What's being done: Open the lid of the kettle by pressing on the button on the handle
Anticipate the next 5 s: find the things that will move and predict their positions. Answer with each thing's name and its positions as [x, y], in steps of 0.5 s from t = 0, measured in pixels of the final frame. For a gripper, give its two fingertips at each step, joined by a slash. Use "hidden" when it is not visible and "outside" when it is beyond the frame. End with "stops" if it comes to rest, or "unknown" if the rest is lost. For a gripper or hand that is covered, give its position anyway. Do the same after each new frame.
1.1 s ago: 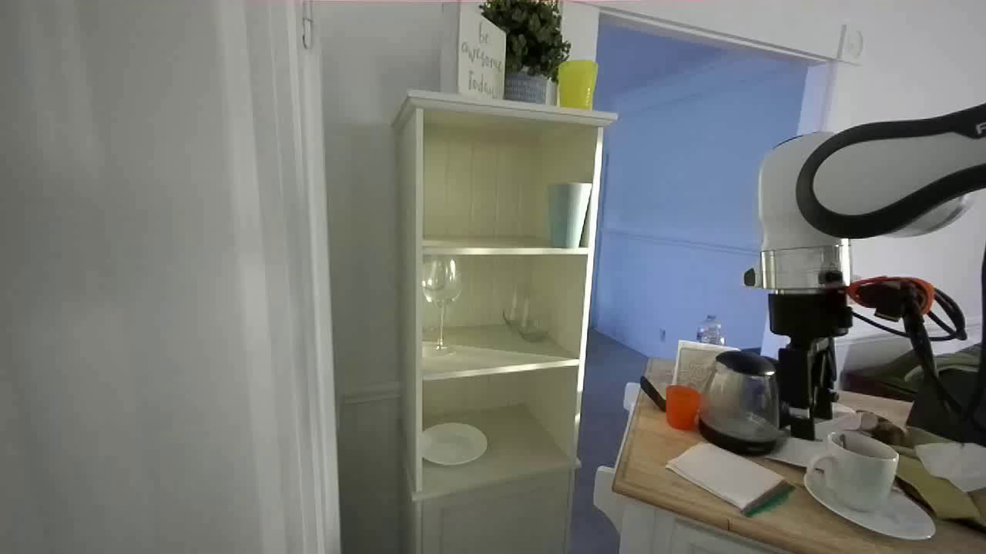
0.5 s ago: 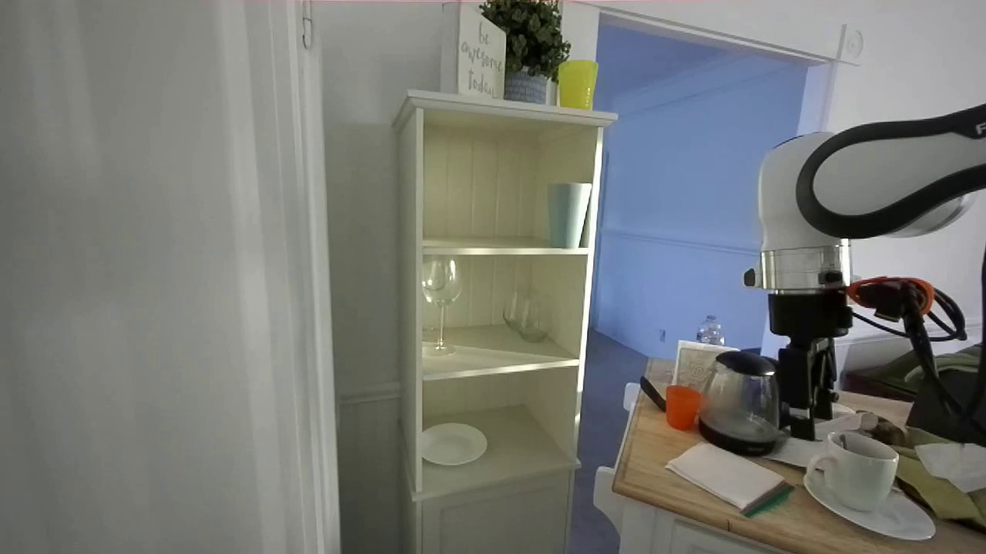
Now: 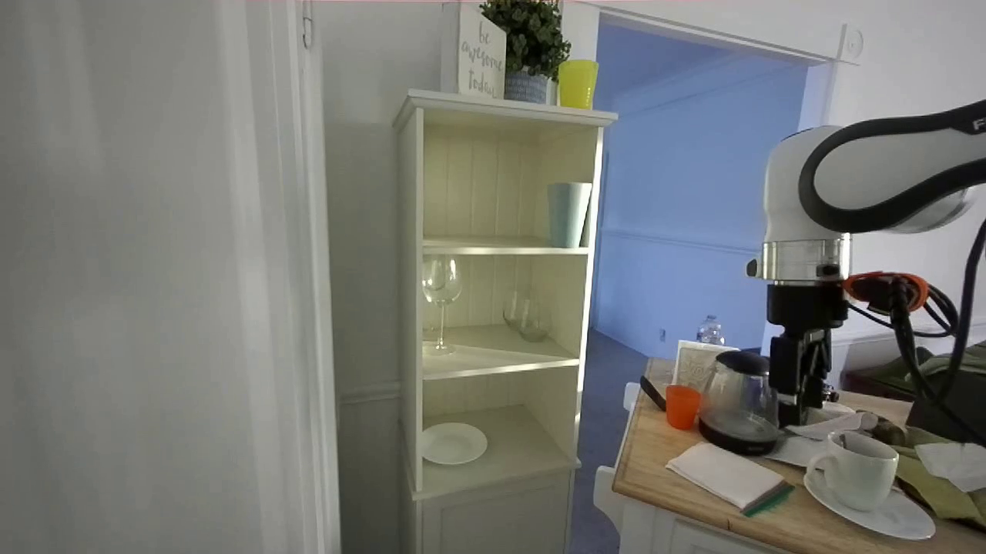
gripper: [810, 405]/[788, 420] [870, 354]/[836, 346] [883, 321]/[852, 309] [821, 319]/[811, 316] [817, 353]/[816, 353] [814, 350]/[811, 350] [810, 354]/[808, 353] [799, 359]/[798, 359] [790, 363]/[788, 363] stops

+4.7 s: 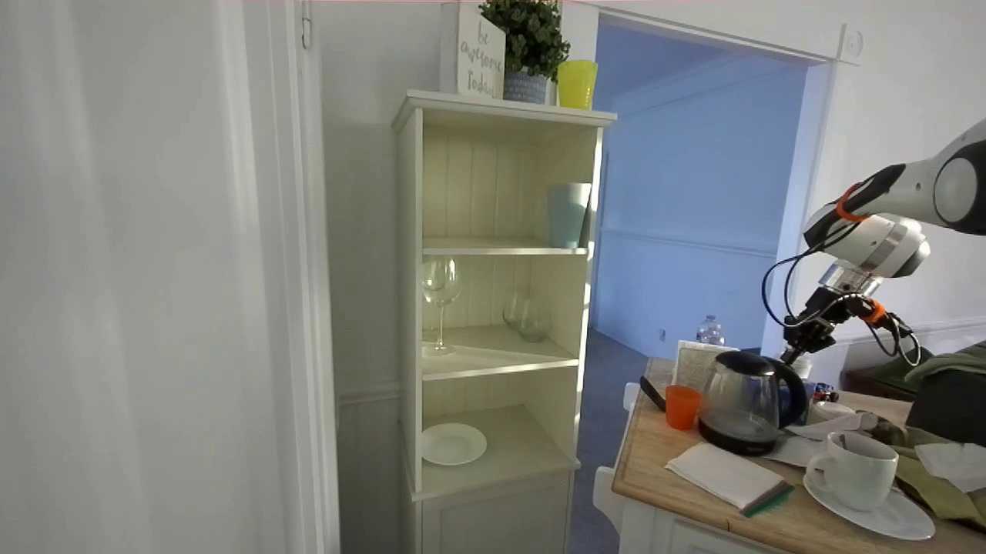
gripper: [787, 364]/[786, 363] [784, 363]/[782, 363] [776, 363]/[775, 363] [774, 363]/[773, 363] [774, 364]/[773, 363] [769, 363]/[767, 363] [768, 363]/[767, 363] [787, 366]/[785, 366] [815, 336]/[813, 335] [848, 302]/[831, 298] [868, 285]/[821, 284]

